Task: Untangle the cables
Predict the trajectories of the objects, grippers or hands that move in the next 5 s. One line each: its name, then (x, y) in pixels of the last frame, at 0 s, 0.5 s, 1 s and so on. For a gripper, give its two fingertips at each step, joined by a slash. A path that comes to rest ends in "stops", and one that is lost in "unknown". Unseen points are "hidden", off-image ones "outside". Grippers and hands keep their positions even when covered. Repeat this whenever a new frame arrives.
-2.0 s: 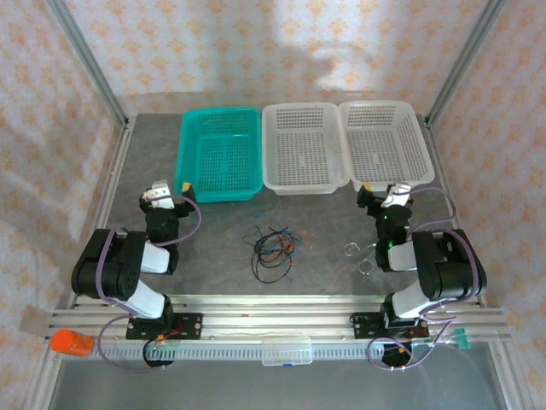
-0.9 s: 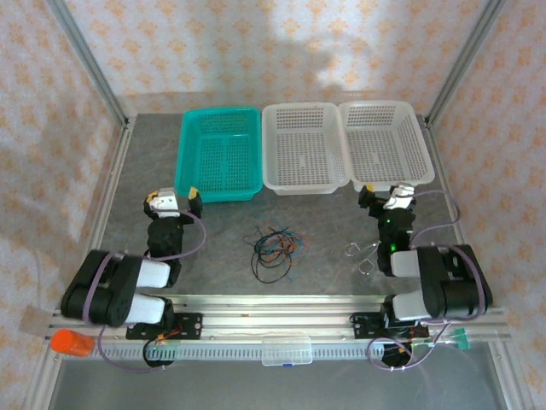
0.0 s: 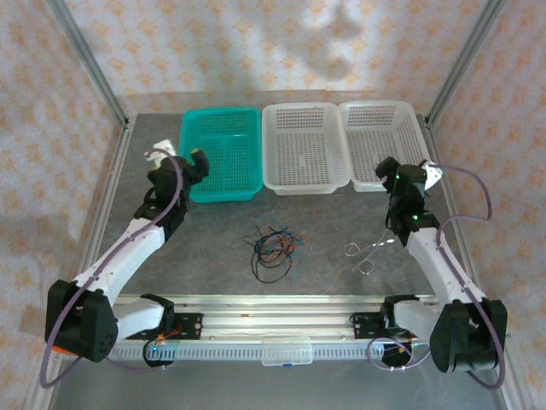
thin orange cable: (287, 245) (287, 245) (287, 245) (287, 245) (287, 244) (291, 240) (295, 236) (298, 221) (301, 192) (308, 165) (333, 147)
robot's left gripper: (164, 165)/(195, 153) (229, 193)/(261, 195) (260, 229)/(290, 236) (258, 231)/(286, 235) (258, 224)/(287, 226) (264, 223)/(291, 224) (265, 226)/(293, 228) (260, 226)/(288, 225) (259, 227)/(287, 227) (258, 227)/(287, 226) (258, 206)/(288, 204)
robot's right gripper: (391, 163)/(413, 186) (321, 196)/(342, 203) (310, 225)/(321, 228) (305, 235)/(313, 237) (307, 237)/(307, 237) (307, 217)/(307, 217) (307, 207)/(307, 207) (307, 193)/(307, 193) (311, 169)/(311, 169) (325, 147)/(326, 147) (353, 129)/(353, 129)

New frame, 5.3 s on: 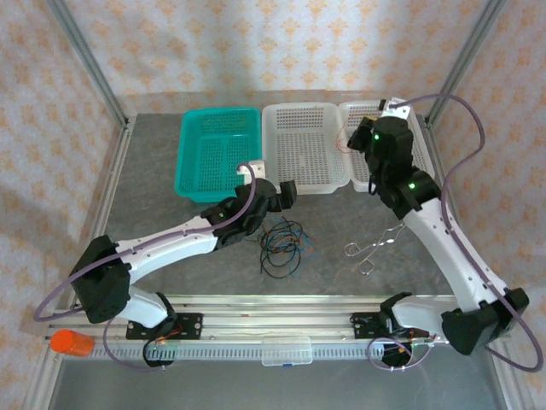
thin orange cable: (348, 137) (369, 139) (369, 153) (368, 160) stops
thin black cable: (260, 233) (260, 233) (260, 233) (260, 233) (260, 233) (260, 233) (260, 233) (260, 233) (260, 231) (259, 218) (259, 205)
robot's left gripper: (257, 185)/(288, 182) (258, 167)/(287, 163) (277, 168)/(305, 166) (282, 173)/(309, 173) (267, 177)/(296, 179) (246, 209)/(274, 211) (236, 230)/(256, 229) (241, 224)/(257, 225) (243, 225)/(254, 226) (244, 215)/(244, 215) (248, 194)/(248, 194)
robot's right gripper: (369, 119)/(369, 120) (390, 117)/(390, 117) (388, 134)/(389, 134) (374, 134)/(391, 146) (360, 124)/(384, 137) (309, 167)/(330, 170) (293, 215)/(305, 213) (287, 213)/(297, 211) (292, 210)/(302, 209) (301, 198)/(309, 198) (293, 182)/(321, 184)

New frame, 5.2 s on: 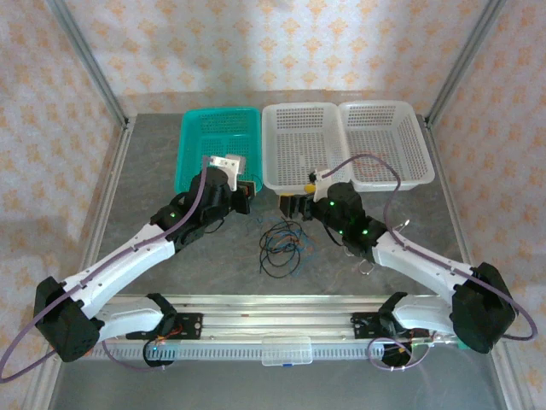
thin black cable: (258, 200) (258, 182) (255, 165) (250, 160) (246, 162) (243, 163) (242, 165) (244, 167) (246, 169) (247, 168) (245, 159)
robot's left gripper: (252, 184)/(253, 184) (249, 169)/(250, 169) (245, 157)/(245, 157) (234, 145)/(235, 145) (218, 133)/(218, 133) (221, 129)/(228, 129) (223, 132)/(243, 140) (248, 147)/(262, 157) (258, 152)/(261, 155) (255, 146)/(255, 146) (253, 142)/(253, 142)
robot's right gripper: (282, 195)/(304, 188) (266, 205)/(279, 194) (254, 186)/(264, 178) (259, 174)/(259, 174) (266, 172)/(266, 171) (258, 156)/(258, 156) (259, 148)/(259, 148) (265, 152)/(265, 152) (264, 155)/(265, 155) (263, 155)/(268, 149) (263, 147)/(264, 146)

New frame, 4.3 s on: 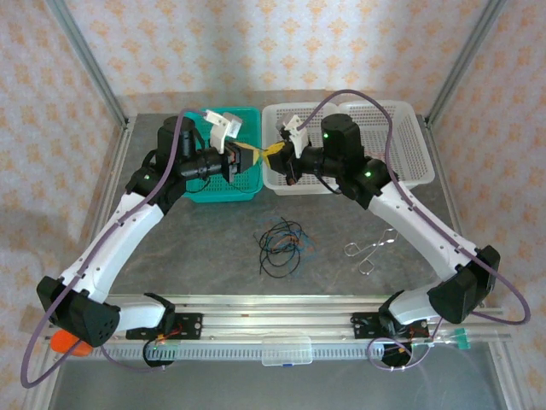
thin black cable: (247, 171) (246, 163) (245, 154) (241, 148) (237, 142) (231, 143) (227, 162) (227, 168) stops
robot's left gripper: (257, 151)/(257, 151) (255, 144)/(255, 144) (246, 136)/(246, 136) (230, 128)/(230, 128) (228, 123)/(228, 123) (221, 123)/(221, 123) (218, 139)/(218, 139) (209, 146)/(226, 140) (234, 162)/(255, 161) (262, 220)/(280, 223) (264, 221)/(282, 224)
robot's right gripper: (264, 155)/(264, 155) (261, 153)/(267, 147) (267, 145)/(267, 145) (276, 141)/(277, 140) (277, 145)/(280, 143) (280, 157)/(297, 153) (297, 178)/(319, 179) (302, 208)/(315, 208) (307, 229)/(315, 229) (304, 251)/(313, 253) (296, 263)/(305, 265)

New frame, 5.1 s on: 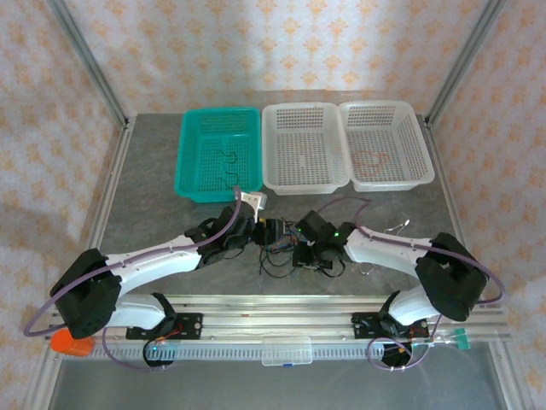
thin blue cable: (293, 249) (296, 244) (297, 236) (299, 224) (311, 184) (315, 152) (310, 130) (305, 107) (302, 104) (302, 143) (308, 150)
robot's left gripper: (264, 221)/(282, 224) (267, 228)/(290, 233) (269, 235)/(294, 241) (271, 225)/(297, 230) (268, 228)/(294, 232) (266, 230)/(292, 233) (266, 224)/(292, 227) (258, 199)/(286, 200) (238, 186)/(266, 185) (239, 191)/(267, 191) (246, 199)/(273, 201)
robot's right gripper: (297, 264)/(305, 265) (303, 240)/(303, 240) (301, 228)/(301, 228) (296, 207)/(296, 207) (313, 177)/(313, 177) (335, 148)/(335, 148) (350, 127)/(350, 127) (324, 91)/(324, 91) (312, 88)/(312, 88) (301, 138)/(301, 138) (292, 148)/(308, 152)

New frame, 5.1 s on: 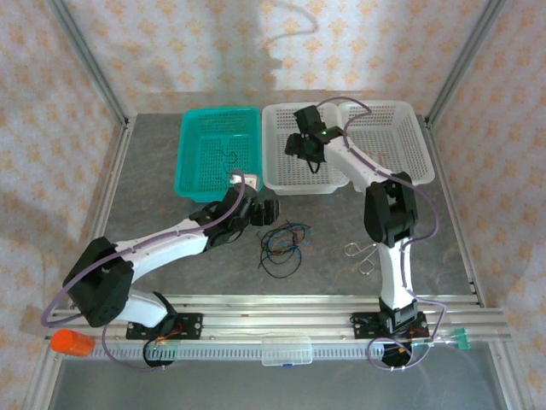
robot's left gripper: (249, 202)/(274, 204) (268, 220)/(286, 226) (271, 229)/(290, 237) (274, 231)/(289, 237) (272, 232)/(284, 236) (272, 234)/(283, 237) (272, 234)/(283, 237) (267, 222)/(289, 228) (275, 224)/(297, 230) stops
robot's right gripper: (292, 149)/(308, 153) (303, 163)/(314, 165) (320, 224)/(326, 225) (314, 233)/(319, 234) (310, 235)/(316, 236) (306, 235)/(312, 236) (308, 234)/(309, 234) (307, 231)/(307, 231) (305, 231)/(305, 231) (304, 219)/(304, 219) (315, 197)/(315, 197)

